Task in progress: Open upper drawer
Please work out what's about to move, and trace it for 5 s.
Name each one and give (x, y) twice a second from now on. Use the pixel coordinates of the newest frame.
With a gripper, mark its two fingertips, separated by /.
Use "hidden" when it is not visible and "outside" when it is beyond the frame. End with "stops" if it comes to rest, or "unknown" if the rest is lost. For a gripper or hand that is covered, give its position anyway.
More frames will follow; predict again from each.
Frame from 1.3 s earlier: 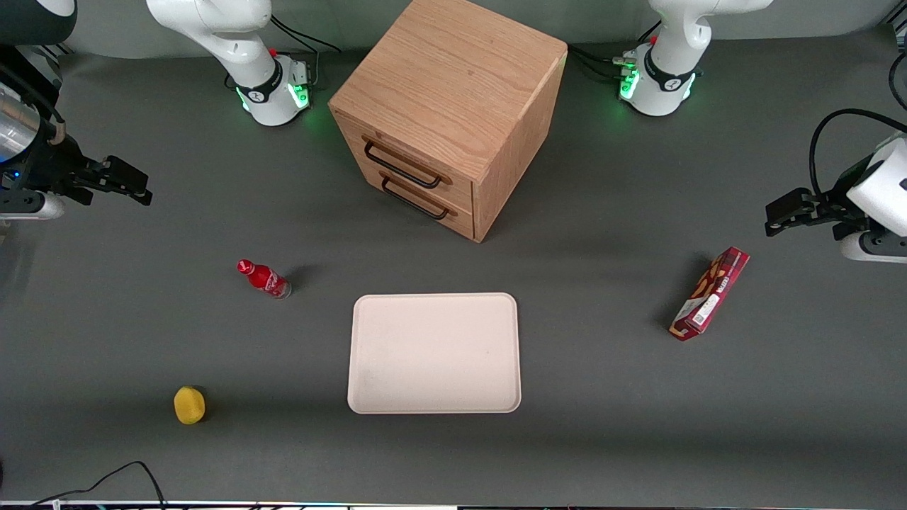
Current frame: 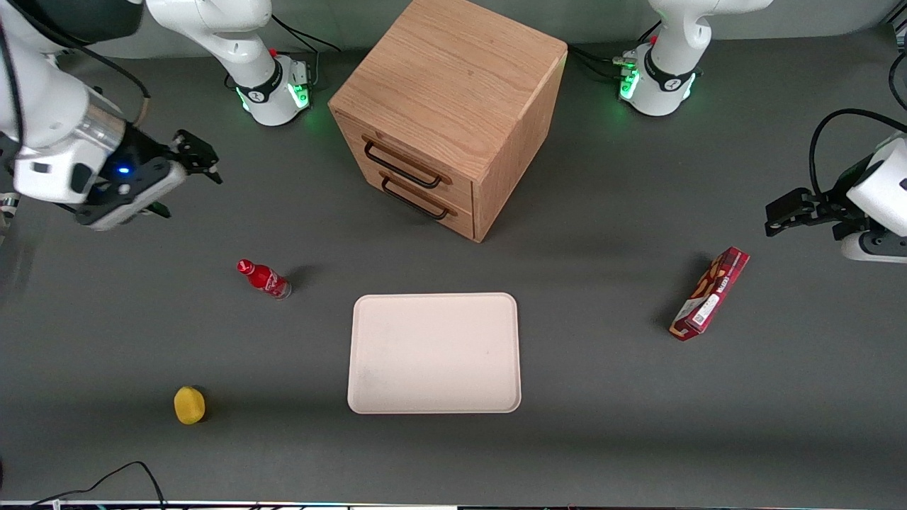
wooden upper drawer with black handle: (438, 111) (438, 111) (438, 111) (438, 111) (438, 111) (438, 111) (438, 111) (435, 114) (420, 137) (405, 158) (392, 178)
gripper: (169, 212)/(216, 181) (244, 212)/(279, 170) (307, 219)/(333, 176) (355, 211)/(379, 171) (377, 203)/(401, 164) (379, 202)/(402, 166) (381, 201)/(404, 165) (377, 206)/(400, 171) (354, 229)/(380, 196) (334, 254)/(361, 221) (319, 271)/(346, 238)

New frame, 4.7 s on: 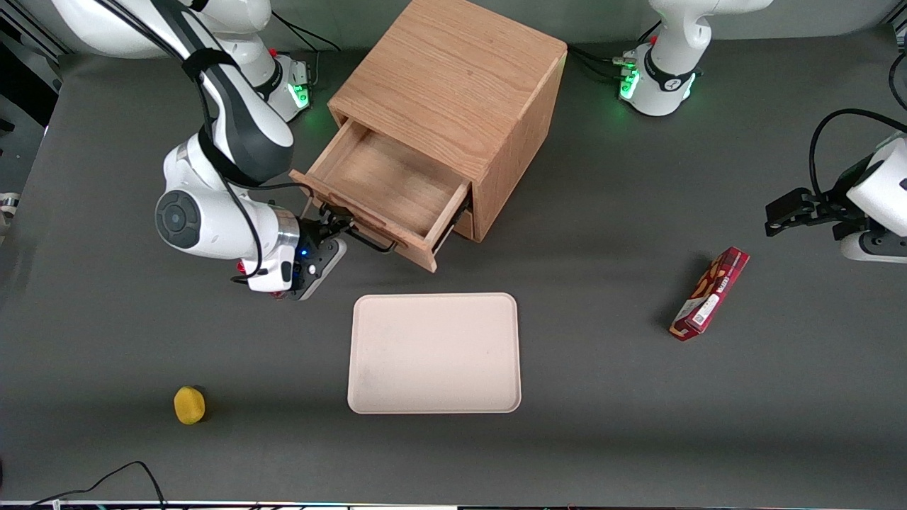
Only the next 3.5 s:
wooden upper drawer with black handle: (398, 169) (386, 186) (376, 200) (371, 207) stops
gripper: (327, 263)/(354, 230) (311, 279)/(339, 246) (298, 296)/(327, 263) (292, 302)/(321, 270) (273, 300)/(303, 265) (194, 266)/(238, 238) (164, 240)/(216, 223) (182, 214)/(236, 211)

